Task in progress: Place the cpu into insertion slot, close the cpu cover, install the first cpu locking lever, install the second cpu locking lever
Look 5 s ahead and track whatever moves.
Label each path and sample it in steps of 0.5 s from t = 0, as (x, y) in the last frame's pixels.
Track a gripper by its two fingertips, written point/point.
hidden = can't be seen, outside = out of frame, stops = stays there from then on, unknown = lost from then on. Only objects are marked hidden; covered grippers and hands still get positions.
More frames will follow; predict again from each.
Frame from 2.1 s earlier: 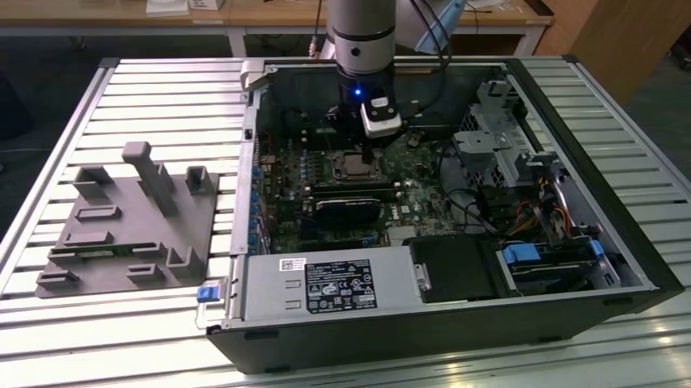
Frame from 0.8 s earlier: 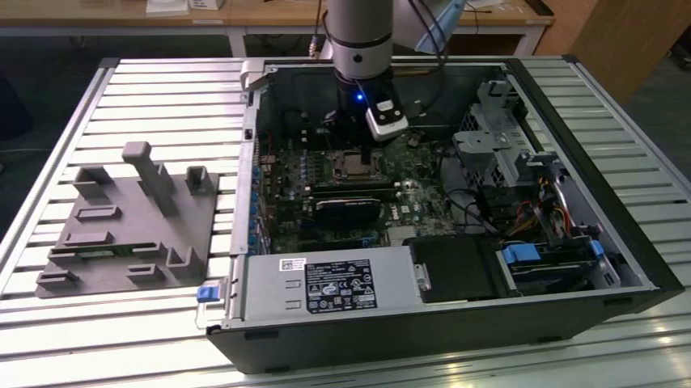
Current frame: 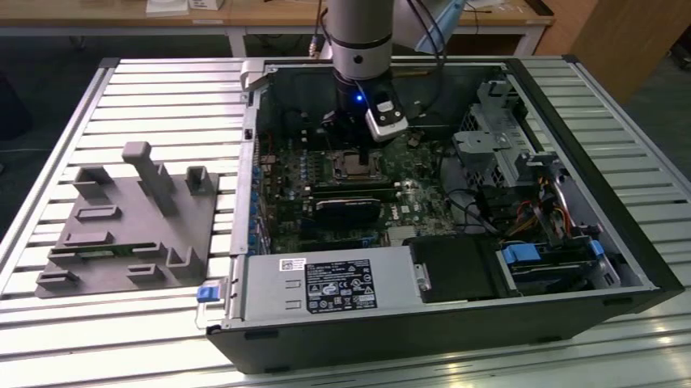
first metal CPU locking lever: (367, 168) (364, 169) (363, 169) (363, 169) (362, 170) (360, 171) (358, 173) (355, 175) stops
gripper: (363, 168)/(363, 168) (358, 169)/(357, 169) (358, 169)/(357, 169) (357, 169)/(357, 169) (356, 169)/(355, 169) (353, 169)/(353, 169) (349, 169)/(349, 169) (346, 171)/(345, 171) (343, 172)/(343, 172) stops

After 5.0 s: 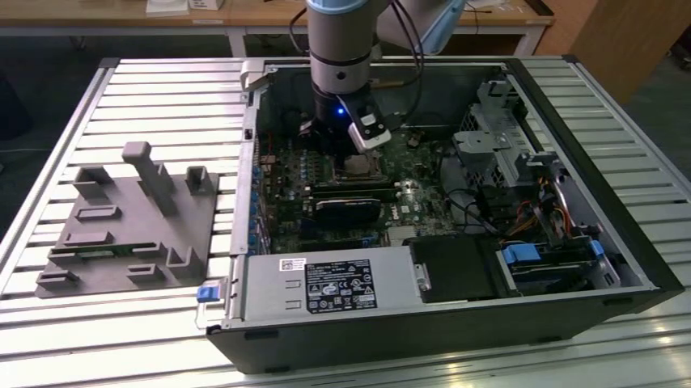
gripper: (341, 174)/(341, 174) (341, 174)/(341, 174) (341, 174)/(341, 174) (341, 171)/(341, 171) (341, 166)/(341, 166) (341, 165)/(341, 165) (344, 165)/(344, 165) (351, 165)/(351, 165) (359, 164)/(359, 164) stops

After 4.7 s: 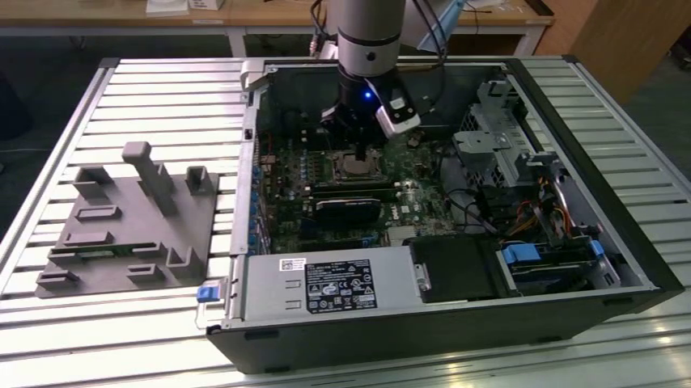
gripper: (361, 163)/(360, 163) (361, 160)/(361, 160) (361, 159)/(361, 159) (361, 159)/(361, 159) (361, 159)/(360, 159) (359, 159)/(358, 159) (356, 159)/(355, 159) (353, 159)/(352, 159) (349, 160)/(349, 160) (342, 160)/(341, 160) (335, 160)/(334, 160)

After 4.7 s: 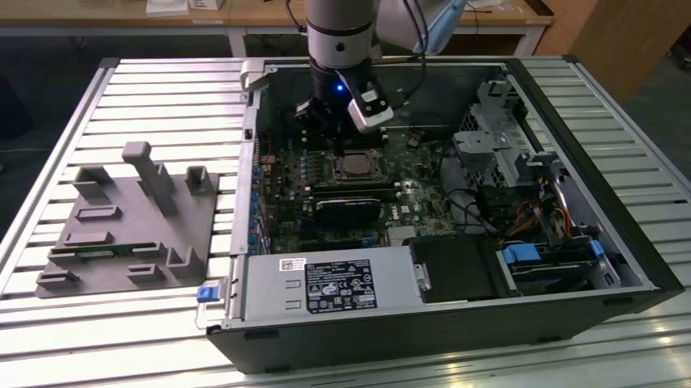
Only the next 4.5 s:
gripper: (339, 160)/(338, 160) (331, 161)/(331, 161) (326, 161)/(326, 161) (324, 157)/(324, 157) (323, 154)/(323, 154) (323, 151)/(323, 151) (322, 149)/(322, 149) (319, 145)/(319, 145) (318, 142)/(317, 142) (317, 138)/(317, 138)

